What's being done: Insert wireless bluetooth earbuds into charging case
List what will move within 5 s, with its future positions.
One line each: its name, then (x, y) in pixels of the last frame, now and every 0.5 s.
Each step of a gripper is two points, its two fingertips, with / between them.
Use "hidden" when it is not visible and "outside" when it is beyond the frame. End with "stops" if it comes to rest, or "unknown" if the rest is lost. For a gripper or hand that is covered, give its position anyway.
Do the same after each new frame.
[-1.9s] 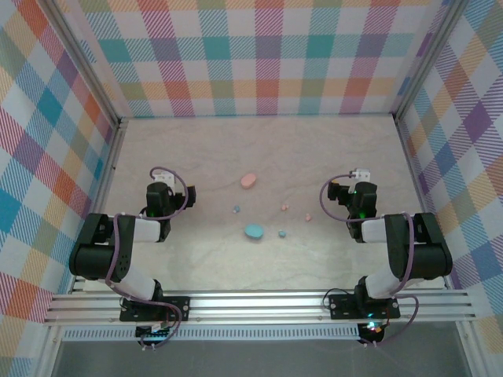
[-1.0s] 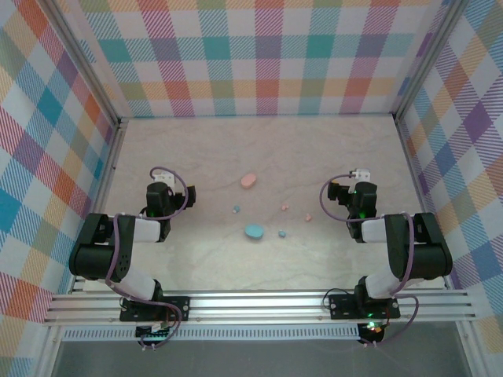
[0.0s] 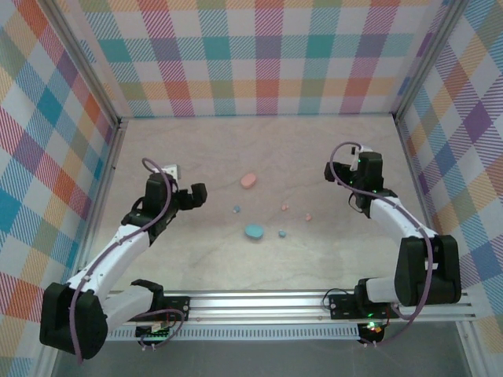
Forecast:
blue earbud charging case: (254, 232) hidden hidden hidden hidden (254, 230) (251, 219) stops
robot's left gripper: (174, 189)/(202, 187) (191, 211)/(218, 209) (205, 224)/(227, 223) (209, 220)/(231, 219) (204, 222)/(227, 220) (198, 223)/(221, 220) (214, 222)/(232, 219) (224, 217)/(240, 212) (234, 213)/(247, 207) (245, 212)/(254, 206) (249, 211)/(255, 207)
robot's right gripper: (331, 164)/(356, 168) (265, 207)/(283, 199) (250, 236)/(263, 224) (247, 234)/(258, 221) (248, 237)/(257, 224) (251, 233)/(257, 224) (249, 224)/(255, 215) (251, 222)/(257, 213) (250, 221)/(256, 212) (245, 222)/(250, 212) (245, 221)/(250, 211)

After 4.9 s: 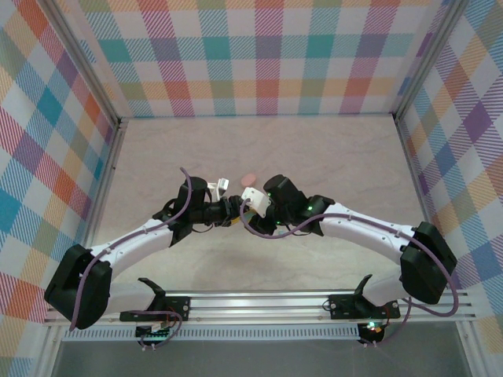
blue earbud charging case: (251, 215) hidden hidden (242, 196) (242, 190) (242, 185) (243, 185) (242, 185) (245, 184) (248, 183) (251, 182)
robot's left gripper: (249, 212)/(255, 207) (247, 211)/(254, 205) (248, 210)/(252, 206) (242, 200)/(245, 197) (238, 185)/(239, 181) (239, 184)/(239, 180) (240, 185)/(240, 181) (240, 184)/(240, 179) (240, 183)/(240, 179) (240, 184)/(240, 179) (222, 179)/(232, 187)
robot's right gripper: (245, 222)/(249, 212) (246, 214)/(251, 204) (244, 216)/(248, 205) (251, 208)/(261, 186) (244, 200)/(252, 180) (238, 193)/(242, 177) (238, 193)/(240, 179) (239, 193)/(241, 182) (239, 194)/(241, 181) (239, 192)/(240, 182) (248, 190)/(249, 180)

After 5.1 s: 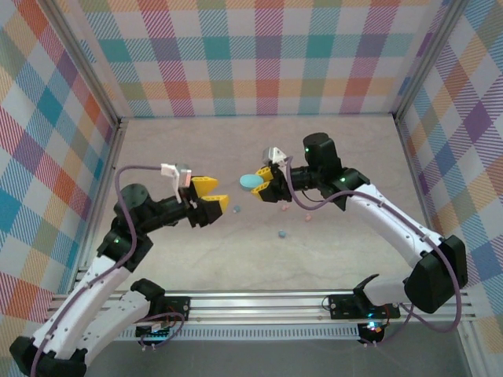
robot's left gripper: (217, 180)/(228, 196) (241, 186)/(245, 204) (243, 182)/(246, 202) (247, 183)/(248, 199) (248, 185)/(249, 199) (249, 186)/(250, 196) (249, 186)/(250, 195) (244, 187)/(246, 195) stops
robot's right gripper: (251, 189)/(252, 180) (253, 194)/(252, 185) (251, 194)/(250, 184) (251, 194)/(250, 184) (250, 195)/(249, 185) (251, 195)/(250, 184) (251, 196)/(250, 178) (255, 190)/(257, 168) stops

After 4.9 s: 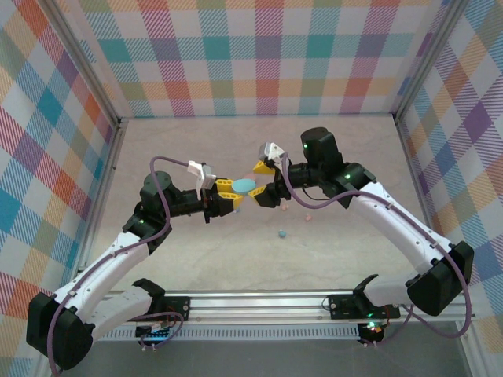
blue earbud charging case: (244, 187) (243, 188) (243, 189) (243, 189) (241, 188) (236, 189) (232, 190) (231, 190) stops
robot's left gripper: (241, 187)/(243, 196) (240, 187)/(243, 195) (239, 186)/(242, 194) (240, 193)/(243, 201) (239, 192)/(242, 200) (233, 193)/(237, 201) (229, 195)/(233, 203) stops
robot's right gripper: (249, 191)/(254, 169) (249, 189)/(255, 167) (248, 187)/(254, 165) (247, 178)/(255, 156) (246, 176)/(255, 155) (255, 171)/(266, 152) (285, 157)/(300, 153) (290, 200)/(302, 204) (278, 229)/(289, 232) (277, 237)/(280, 237) (281, 241)/(282, 241)

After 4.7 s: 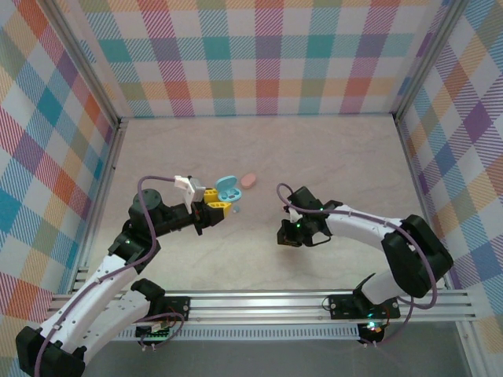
robot's right gripper: (278, 240)/(279, 240) (281, 237)/(282, 237) (283, 228)/(284, 228) (280, 221)/(284, 221) (278, 225)/(284, 226) (277, 227)/(284, 228) (273, 224)/(281, 225) stops

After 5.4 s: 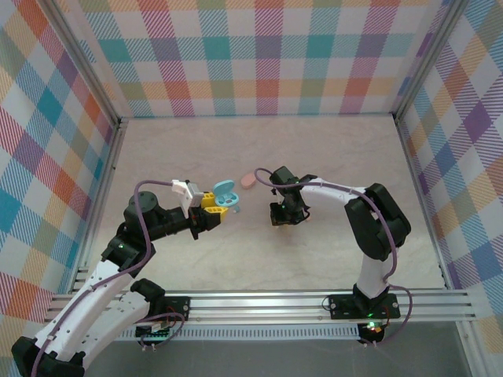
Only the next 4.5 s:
blue earbud: hidden hidden hidden hidden (239, 187) (236, 189) (234, 193) stops
robot's left gripper: (222, 199)/(227, 207) (222, 198)/(226, 206) (225, 196)/(230, 203) (227, 191)/(232, 199) (228, 192)/(232, 199) (231, 193)/(235, 201) (232, 194)/(235, 202) (232, 196)/(236, 205) (233, 197)/(236, 205) (231, 193)/(235, 201)
robot's right gripper: (274, 222)/(279, 221) (280, 211)/(284, 211) (285, 186)/(290, 185) (280, 174)/(284, 172) (244, 181)/(247, 177) (234, 187)/(236, 182) (235, 187)/(237, 182) (236, 193)/(237, 185) (235, 198)/(238, 186) (234, 194)/(238, 178)

